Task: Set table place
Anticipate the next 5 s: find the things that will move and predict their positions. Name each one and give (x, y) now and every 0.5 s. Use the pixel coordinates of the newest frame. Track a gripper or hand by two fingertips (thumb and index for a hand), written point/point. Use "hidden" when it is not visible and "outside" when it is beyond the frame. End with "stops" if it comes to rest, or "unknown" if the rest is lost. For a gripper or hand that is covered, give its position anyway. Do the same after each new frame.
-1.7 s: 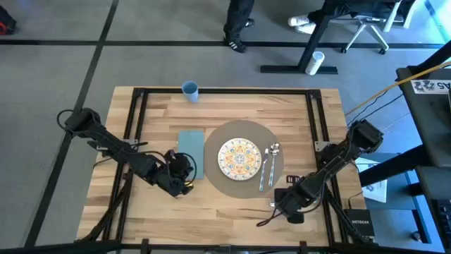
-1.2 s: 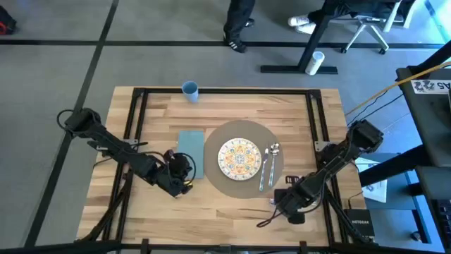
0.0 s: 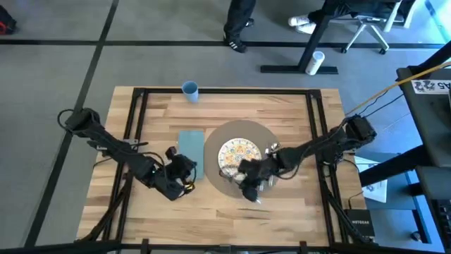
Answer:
fork with light blue handle: (245, 189) (227, 175) (206, 161) (190, 154) stops
left gripper: (189, 185)/(178, 178) (180, 184)/(170, 175) (174, 183)/(166, 174) (173, 183)/(165, 174) (172, 183)/(163, 174) (172, 183)/(163, 174) (172, 183)/(163, 174) (172, 183)/(164, 173) (174, 181)/(165, 172) (174, 180)/(166, 171) (185, 163)/(176, 154)
right gripper: (242, 183)/(239, 186) (226, 168)/(223, 170) (207, 154)/(203, 155) (192, 148)/(188, 149) (192, 149)/(188, 150) (193, 150)/(188, 150) (194, 150)/(187, 151) (202, 152)/(195, 153) (229, 156)/(223, 157) (268, 158)/(263, 159) (278, 143)/(273, 146)

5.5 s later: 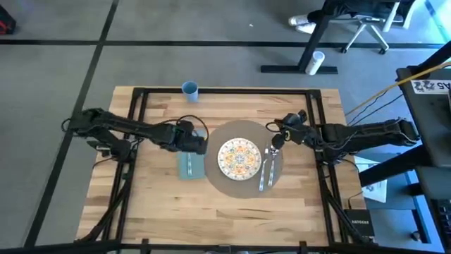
fork with light blue handle: (190, 155) (190, 155) (190, 155) (190, 155) (190, 154) (195, 154) (196, 156) stops
left gripper: (192, 149)/(188, 140) (195, 146)/(184, 145) (195, 146)/(184, 145) (194, 147)/(185, 146) (192, 150)/(188, 150) (197, 151)/(193, 151) (198, 153)/(194, 153) stops

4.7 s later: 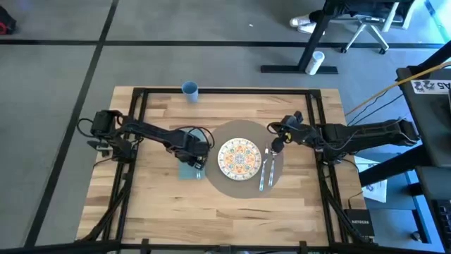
fork with light blue handle: (197, 157) (200, 158) (201, 158) (201, 158) (201, 159) (195, 158) (187, 155) (187, 155) (191, 158) stops
left gripper: (198, 156)/(195, 156) (201, 155)/(197, 155) (202, 153)/(198, 153) (202, 154)/(198, 154) (204, 154)/(200, 154) (199, 153)/(195, 152) (192, 151)/(188, 149) (192, 150)/(188, 149) (195, 152)/(192, 150) stops

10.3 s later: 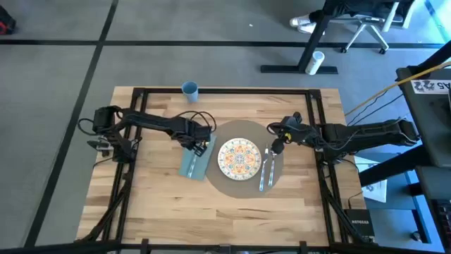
left gripper: (202, 143)/(195, 143) (198, 150)/(192, 152) (195, 153)/(189, 155) (195, 155)/(189, 156) (202, 158)/(195, 158) (213, 160)/(207, 157) (221, 147)/(214, 145) (223, 143)/(217, 143) (223, 147)/(218, 147) (222, 149)/(217, 149) (219, 145)/(214, 145)
right gripper: (285, 137)/(279, 140) (285, 137)/(279, 140) (285, 137)/(279, 140) (285, 137)/(279, 140) (285, 138)/(279, 141) (281, 141)/(276, 144) (275, 143)/(269, 146) stops

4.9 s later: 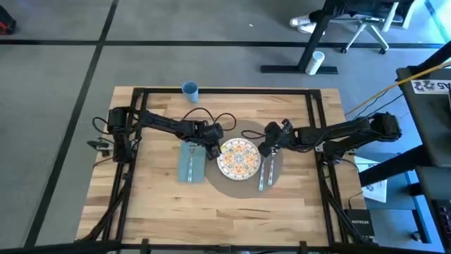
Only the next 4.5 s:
blue cup: (190, 91) (190, 91) (190, 91) (190, 91) (191, 91) (196, 98) hidden hidden hidden (223, 109)
left gripper: (221, 150)/(217, 150) (212, 125)/(203, 125) (202, 100)/(189, 100) (200, 90)/(184, 91) (206, 93)/(186, 93) (210, 100)/(190, 98) (215, 106)/(197, 102) (223, 109)/(205, 104) (229, 110)/(212, 106) (231, 111)/(214, 108)
human hand: outside outside (147, 248)/(139, 236) (153, 242)/(146, 227) (159, 237)/(154, 218) (175, 241)/(172, 225) (192, 248)/(188, 236) (203, 253)/(197, 246) stops

